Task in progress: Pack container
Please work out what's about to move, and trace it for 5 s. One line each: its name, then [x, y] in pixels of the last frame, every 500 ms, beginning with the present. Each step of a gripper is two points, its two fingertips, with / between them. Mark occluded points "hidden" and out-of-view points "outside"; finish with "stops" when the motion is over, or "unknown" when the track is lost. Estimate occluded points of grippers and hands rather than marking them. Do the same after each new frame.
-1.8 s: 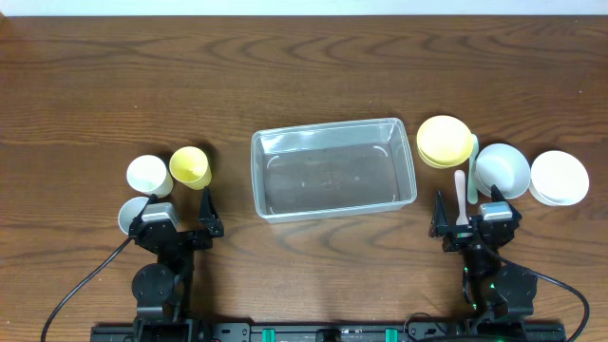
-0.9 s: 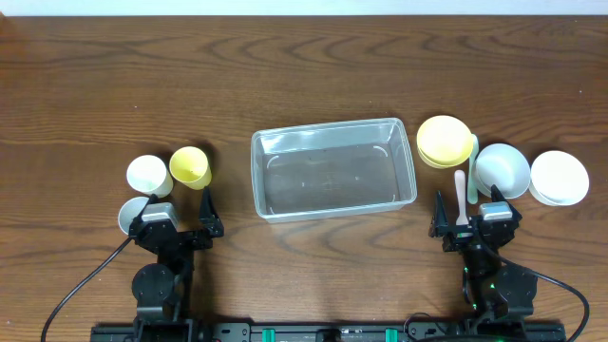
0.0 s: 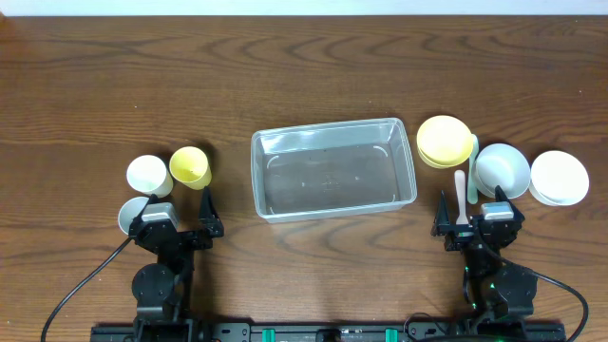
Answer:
yellow cup: [191, 168] [191, 168] [191, 168] [191, 168] [191, 168] [196, 166] [203, 163] hidden [278, 153] [274, 148] [274, 148]
robot's left gripper: [157, 196]/[205, 190] [163, 200]/[210, 194] [149, 207]/[202, 195] [157, 171]/[208, 160] [183, 167]/[221, 158] [205, 169]/[206, 169] [241, 126]/[242, 126] [286, 151]/[287, 151] [292, 157]/[293, 157] [285, 148]/[288, 149] [275, 157]/[289, 162]
robot's right gripper: [442, 191]/[496, 188] [438, 191]/[490, 189] [442, 183]/[495, 184] [425, 179]/[473, 181] [423, 182]/[469, 184] stops

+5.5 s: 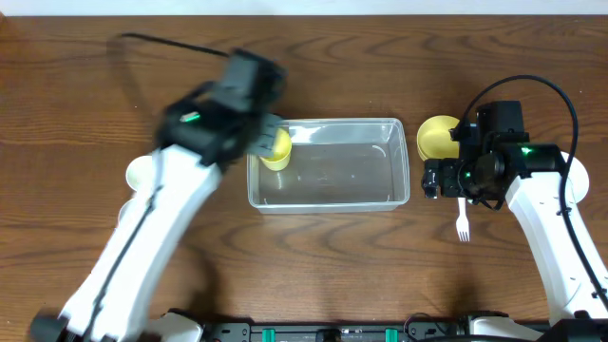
white cup: [149, 177] [149, 177] [151, 179] hidden hidden hidden [278, 186] [283, 186] stops
robot's left gripper: [231, 121]/[259, 128] [139, 158]/[167, 149] [165, 178]/[173, 175] [184, 163]/[185, 163] [269, 163]/[270, 163] [288, 184]/[289, 184] [282, 190]/[293, 194] [226, 149]/[245, 151] [128, 185]/[147, 176] [139, 230]/[160, 216] [151, 235]/[167, 223]

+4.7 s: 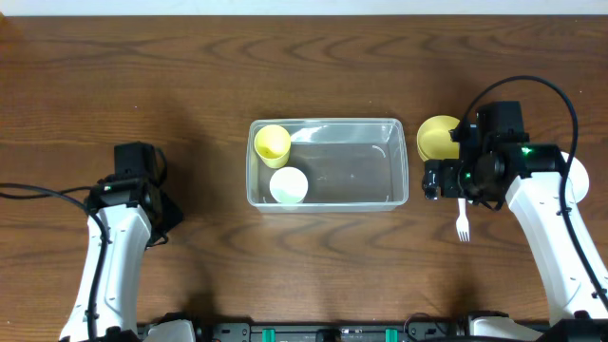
robot's left gripper: [145, 235]/[165, 221] [155, 231]/[163, 225] [156, 233]/[163, 228] [154, 237]/[166, 229] [149, 216]/[171, 204] [147, 207]/[172, 194] [148, 213]/[171, 201] [156, 209]/[157, 209] [172, 175]/[173, 174] [279, 153]/[280, 154] [337, 141]/[337, 141]

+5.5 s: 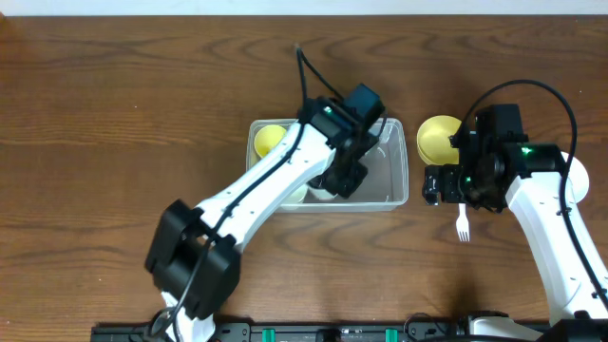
white cup: [288, 185] [284, 186] [280, 186] [267, 182] [270, 182] [271, 183] [272, 183] hidden hidden [272, 183] [272, 183]
grey cup: [324, 181] [318, 185] [313, 183] stops
robot's left gripper: [338, 187]/[338, 187] [331, 195]/[332, 196] [325, 199]/[326, 200] [315, 197]/[316, 198] [307, 189]/[321, 203] [306, 190]/[321, 203] [307, 180]/[323, 194] [309, 172]/[328, 188] [307, 166]/[326, 182] [200, 118]/[229, 121] [148, 124]/[182, 117]
robot's right gripper: [424, 192]/[472, 194] [424, 192]/[472, 194] [424, 192]/[472, 194] [424, 192]/[472, 194] [424, 192]/[472, 194] [424, 192]/[472, 194] [424, 192]/[472, 194] [424, 192]/[472, 194] [424, 191]/[472, 194] [448, 142]/[502, 146] [452, 110]/[502, 115]

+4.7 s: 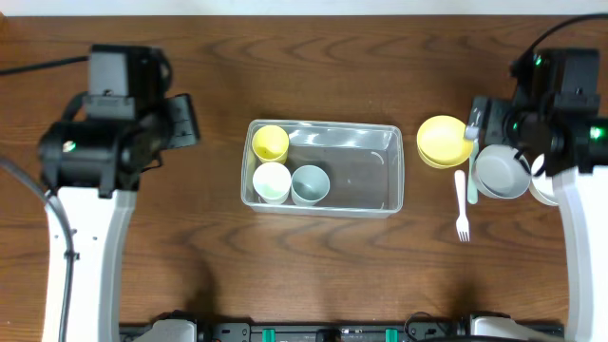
yellow bowl: [445, 142] [445, 142] [443, 142] [437, 140] [430, 127] [409, 114] [375, 145] [358, 179] [361, 187] stops
robot's left gripper: [156, 119]/[190, 114] [148, 125]/[183, 118] [149, 125]/[183, 118] [149, 127]/[183, 120] [149, 127]/[183, 120] [149, 128]/[183, 121] stops
robot's right gripper: [472, 114]/[530, 121] [443, 112]/[490, 116] [444, 137]/[475, 138] [456, 137]/[463, 138] [458, 132]/[458, 132] [467, 87]/[467, 87] [398, 132]/[398, 132] [383, 176]/[383, 176] [374, 179]/[392, 172] [380, 167]/[400, 161] [488, 118]/[520, 126]

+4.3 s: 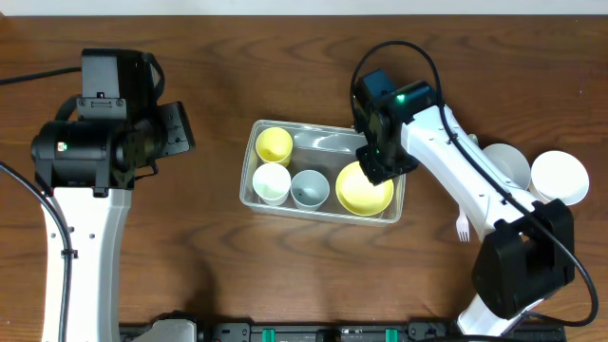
grey bowl: [502, 171] [502, 172] [503, 172] [503, 173] [499, 167] [460, 124] [378, 153] [368, 180] [366, 186] stops
robot's right gripper: [374, 177]/[391, 170] [449, 110]/[481, 113] [475, 150]/[505, 158] [477, 172]/[481, 173] [475, 168]/[475, 168] [427, 123]/[427, 123] [354, 178]/[354, 178] [348, 193]/[360, 183] [435, 114]/[466, 112] [537, 135]/[569, 149] [521, 169]/[547, 180]

